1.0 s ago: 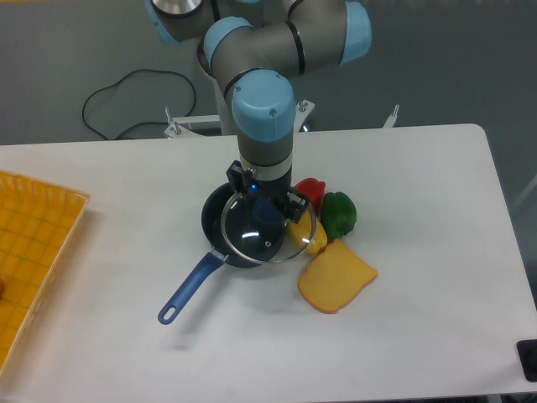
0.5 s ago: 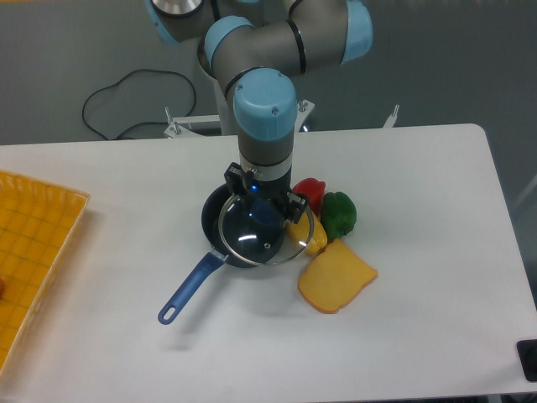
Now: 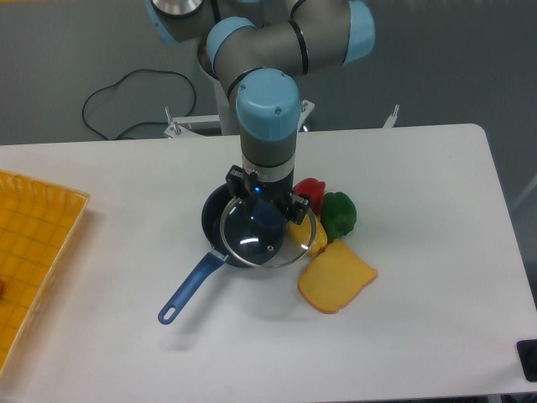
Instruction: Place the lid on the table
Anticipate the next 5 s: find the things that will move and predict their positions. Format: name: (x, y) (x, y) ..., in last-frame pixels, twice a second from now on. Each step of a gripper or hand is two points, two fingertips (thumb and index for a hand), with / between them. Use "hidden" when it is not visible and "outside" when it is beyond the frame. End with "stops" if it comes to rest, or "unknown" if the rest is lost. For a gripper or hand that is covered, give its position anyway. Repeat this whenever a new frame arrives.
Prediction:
glass lid with blue knob: (268, 230) (275, 245) (314, 259) (344, 249) (375, 239) (395, 224) (411, 221) (420, 229) (419, 234) (417, 236) (420, 229)
slice of toy bread: (336, 276) (336, 276) (336, 276) (336, 276) (336, 276) (336, 276) (336, 276) (336, 276) (337, 277) (340, 278) (344, 240)
human hand: outside outside outside outside outside outside outside outside (301, 342)/(316, 316) (320, 307)/(327, 299) (346, 273)/(354, 264)
gripper: (279, 221)/(259, 212) (285, 234)/(263, 228) (326, 246)/(304, 243) (360, 242)/(340, 235) (385, 235)/(368, 224) (405, 224)/(390, 211) (423, 216)/(409, 202) (431, 228)/(417, 215) (428, 233)/(414, 220) (427, 237)/(414, 223) (430, 228)/(416, 214)

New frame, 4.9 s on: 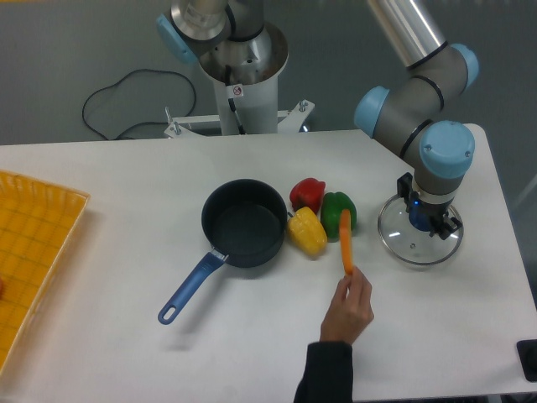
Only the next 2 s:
slice of toy bread: (346, 242) (335, 222) (329, 223) stops
human hand: (347, 275)/(355, 267) (341, 252)/(350, 241) (339, 248)/(348, 236) (327, 270)/(335, 252) (280, 328)/(274, 316)
gripper: (429, 228)/(416, 214) (427, 227)/(413, 213) (425, 227)/(409, 212) (434, 233)/(405, 205) (437, 236)/(406, 205)

